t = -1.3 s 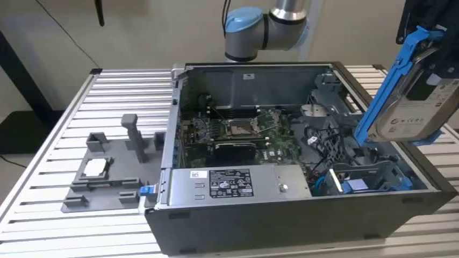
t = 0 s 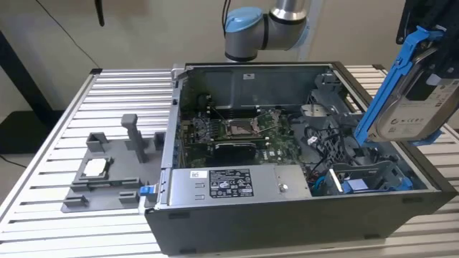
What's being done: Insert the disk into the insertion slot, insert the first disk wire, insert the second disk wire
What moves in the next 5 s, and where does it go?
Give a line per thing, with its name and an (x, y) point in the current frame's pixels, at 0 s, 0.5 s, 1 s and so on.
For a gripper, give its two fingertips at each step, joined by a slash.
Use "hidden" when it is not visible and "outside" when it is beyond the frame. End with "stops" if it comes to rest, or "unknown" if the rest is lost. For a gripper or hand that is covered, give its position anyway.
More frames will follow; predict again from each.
hard disk in blue caddy: (424, 91) (421, 95) (418, 99) (416, 102) (413, 106) (409, 111) (406, 115) (402, 120) (398, 125) (395, 129) (393, 132)
gripper: (401, 88)/(413, 98) (398, 92)/(410, 102) (396, 96)/(407, 107) (394, 99)/(405, 109) (392, 102)/(402, 113) (388, 106)/(399, 117) (385, 110)/(395, 121) (382, 114)/(393, 125) (379, 118)/(389, 130) (377, 123)/(387, 134) (375, 126)/(385, 138)

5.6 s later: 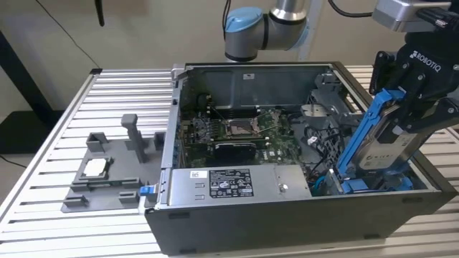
hard disk in blue caddy: (391, 136) (389, 139) (386, 142) (384, 145) (381, 149) (377, 153) (374, 157) (374, 158) (371, 163) (354, 191) (354, 191)
gripper: (374, 129)/(383, 140) (372, 131)/(381, 142) (370, 133)/(379, 145) (368, 137)/(376, 148) (365, 141)/(373, 152) (363, 145)/(371, 156) (361, 148)/(368, 159) (360, 149)/(368, 160) (360, 149)/(368, 160) (358, 145)/(370, 164) (359, 144)/(371, 162)

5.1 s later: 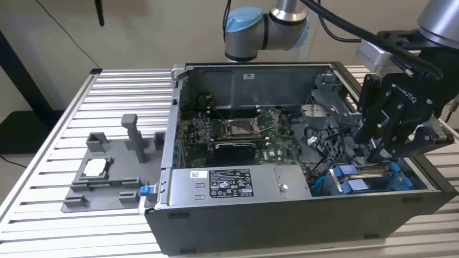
gripper: (359, 143)/(372, 161) (362, 140)/(374, 158) (366, 138)/(379, 156) (369, 135)/(383, 153) (371, 131)/(384, 149) (371, 126)/(384, 143) (373, 123)/(386, 139) (371, 124)/(385, 140) stops

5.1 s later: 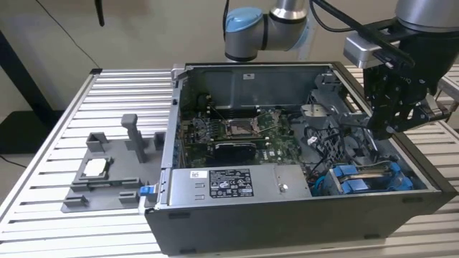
gripper: (372, 127)/(383, 139) (373, 129)/(381, 138) (376, 131)/(379, 135) (376, 131)/(379, 135) (375, 132)/(379, 136) (375, 133)/(379, 137) (377, 138)/(381, 142) (378, 142)/(381, 147) (377, 146)/(381, 151) (376, 149)/(379, 153) (375, 150)/(378, 154)

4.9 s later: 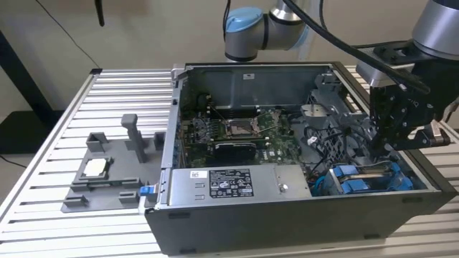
gripper: (375, 149)/(378, 154) (376, 151)/(380, 155) (379, 153)/(383, 157) (382, 154)/(386, 158) (382, 155)/(385, 160) (379, 156)/(382, 160) (380, 156)/(383, 160) (377, 156)/(380, 161) stops

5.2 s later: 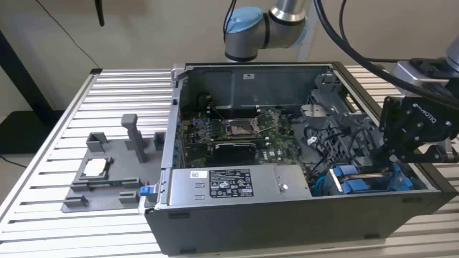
gripper: (378, 160)/(381, 164) (377, 160)/(380, 165) (377, 161)/(380, 165) (377, 161)/(379, 166) (376, 162)/(379, 167) (375, 162)/(379, 168) (377, 158)/(382, 166) (381, 153)/(386, 161) (382, 149)/(388, 158) (381, 150)/(387, 158) (377, 149)/(382, 158)

